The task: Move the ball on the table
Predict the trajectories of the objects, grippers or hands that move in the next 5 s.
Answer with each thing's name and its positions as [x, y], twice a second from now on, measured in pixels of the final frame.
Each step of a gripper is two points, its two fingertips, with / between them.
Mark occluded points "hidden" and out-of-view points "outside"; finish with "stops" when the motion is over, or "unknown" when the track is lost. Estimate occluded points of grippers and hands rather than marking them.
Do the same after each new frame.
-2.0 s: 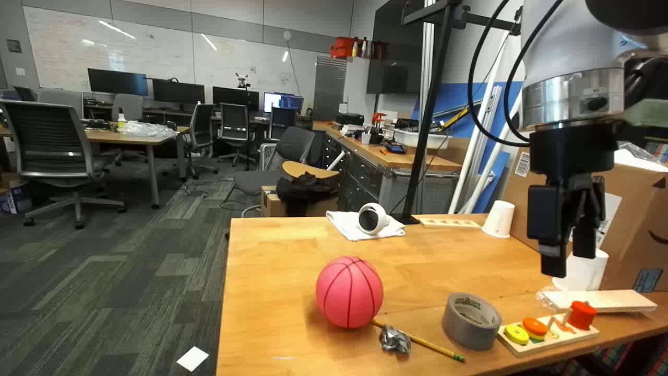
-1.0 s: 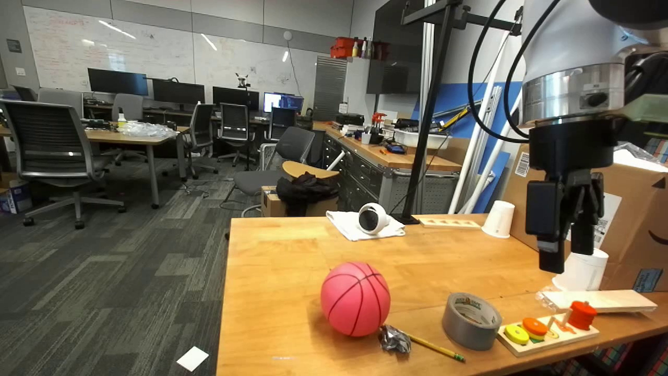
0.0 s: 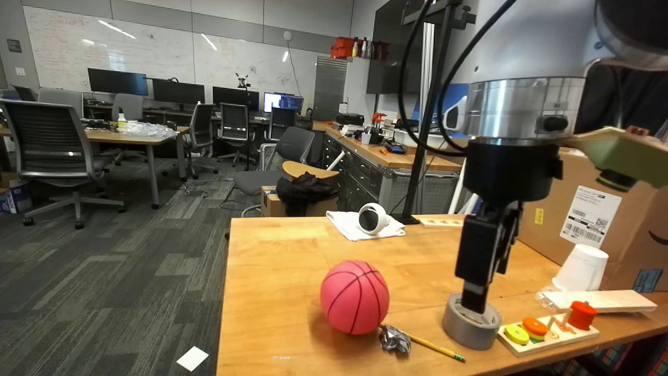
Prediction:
pink toy basketball: [355, 298] [354, 298] [357, 296] [369, 282] [380, 268] [387, 257] [395, 246] [412, 236] [429, 226] [446, 222] [466, 234]
gripper: [493, 269]/[473, 305] [375, 291]/[348, 340] [283, 330]/outside [299, 334]/[268, 362] [364, 230]/[341, 249] [420, 248]/[411, 297] [408, 297]/[403, 360] [350, 256]/[335, 290] [322, 235]/[303, 254] [341, 236]/[324, 247] [386, 220]/[369, 229]

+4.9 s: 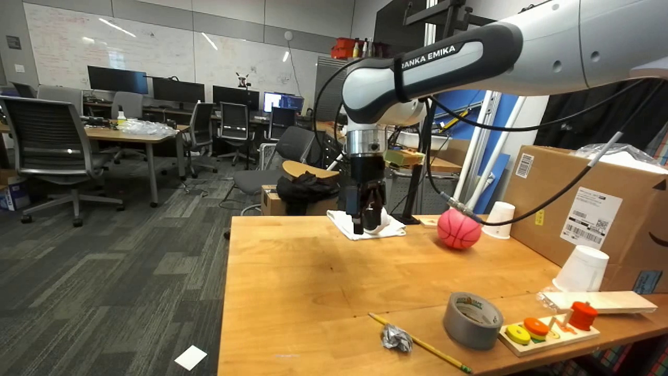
pink toy basketball: [459, 228] [482, 250] [497, 265] [481, 249] [459, 232] [446, 229] [451, 238] [456, 245] [455, 246] [445, 236] [447, 229]
gripper: [376, 225]/[360, 235] [387, 222]/[370, 230] [386, 238]/[369, 248] [400, 250]/[382, 258] [421, 244]/[402, 249] [418, 241]/[398, 239] [411, 229]/[390, 222] [459, 201]/[434, 199] [443, 208]/[416, 204] [405, 229]/[379, 221] [429, 225]/[402, 220]

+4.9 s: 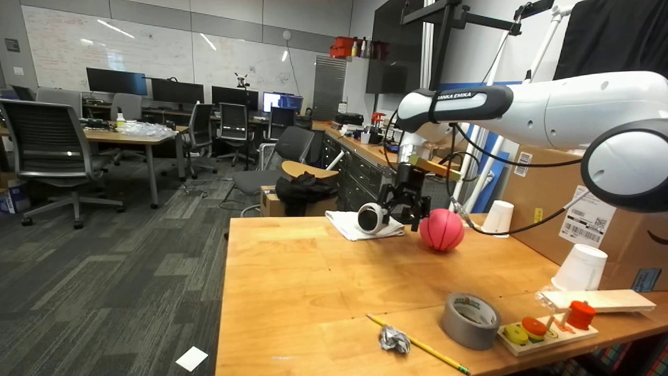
pink toy basketball: [441, 230] [463, 228] [485, 234] [506, 243] [527, 252] [529, 256] [529, 257] [533, 255] [531, 252] stops
gripper: [413, 233]/[387, 227] [468, 193]/[440, 189] [450, 193]/[423, 191] [434, 226]/[415, 229] [448, 231]/[437, 240] [447, 225]/[442, 237] [444, 223]/[443, 236] [464, 216]/[471, 229] [473, 215]/[483, 228] [472, 218]/[484, 230] [484, 235]/[498, 245]

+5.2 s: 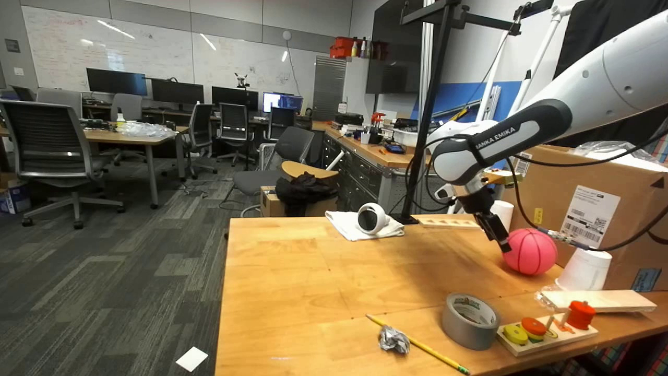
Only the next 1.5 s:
pink toy basketball: [529, 252] [537, 254] [538, 247] [547, 241]
gripper: [494, 239]/[508, 250] [516, 243]/[530, 258] [514, 234]/[530, 255] [519, 219]/[537, 242]

